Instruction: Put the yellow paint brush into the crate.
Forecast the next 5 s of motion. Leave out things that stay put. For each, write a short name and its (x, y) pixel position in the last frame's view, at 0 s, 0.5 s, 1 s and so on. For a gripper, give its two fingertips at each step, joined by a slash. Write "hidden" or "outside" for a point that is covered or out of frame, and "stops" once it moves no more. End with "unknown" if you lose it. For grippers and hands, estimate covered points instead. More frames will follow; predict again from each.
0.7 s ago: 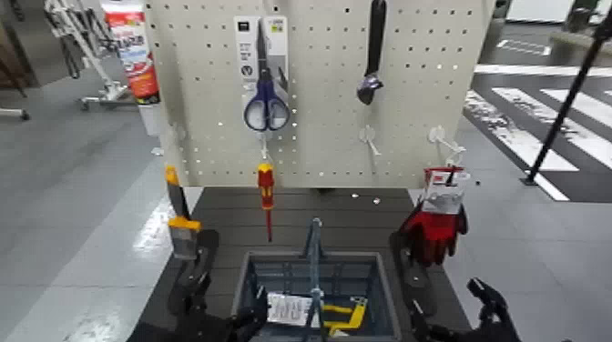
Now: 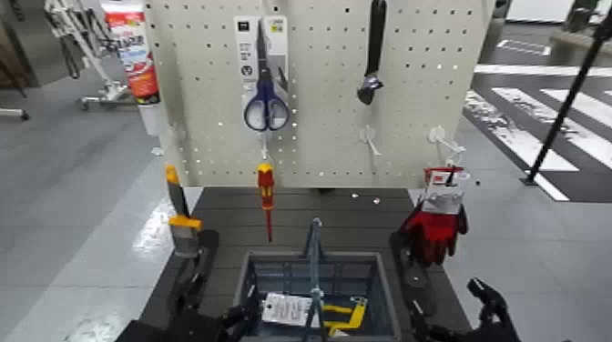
robot's left gripper: (202, 280)/(255, 293) (178, 272)/(227, 282) (155, 261)/(201, 271) (131, 249)/(177, 257) (125, 237)/(167, 247) (129, 229)/(168, 240) (138, 222)/(174, 234) (154, 214)/(186, 228) (170, 207)/(200, 221) (176, 203)/(203, 216) (193, 203)/(200, 206)
robot's right gripper: (415, 310)/(473, 287) (415, 310)/(473, 287) (414, 311)/(472, 288) (412, 310)/(470, 287) (410, 309)/(467, 285) (409, 308)/(465, 285) (406, 307)/(462, 284) (403, 307)/(458, 283) (399, 306)/(454, 282) stops

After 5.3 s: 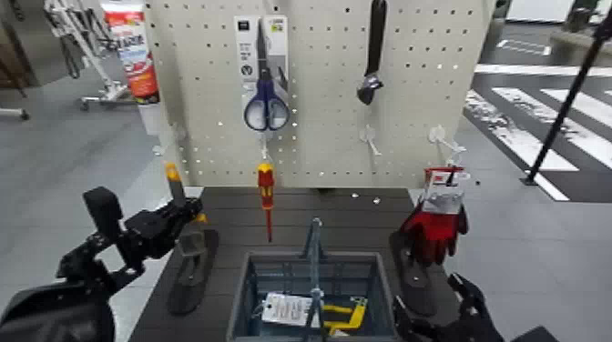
yellow and gray paint brush: (185, 212) (185, 212) (177, 200) (174, 197) (207, 201) (242, 215) (267, 238) (285, 263) (310, 294) (328, 305) (338, 312)
robot's left gripper: (197, 204)/(198, 204) (197, 203)/(198, 204) (190, 191)/(191, 191) (189, 185)/(190, 185) (222, 188)/(223, 188) (255, 203)/(256, 203) (281, 226)/(282, 227) (293, 247)/(298, 250) (283, 251)/(303, 266) (271, 252)/(300, 276) (252, 256)/(289, 282)

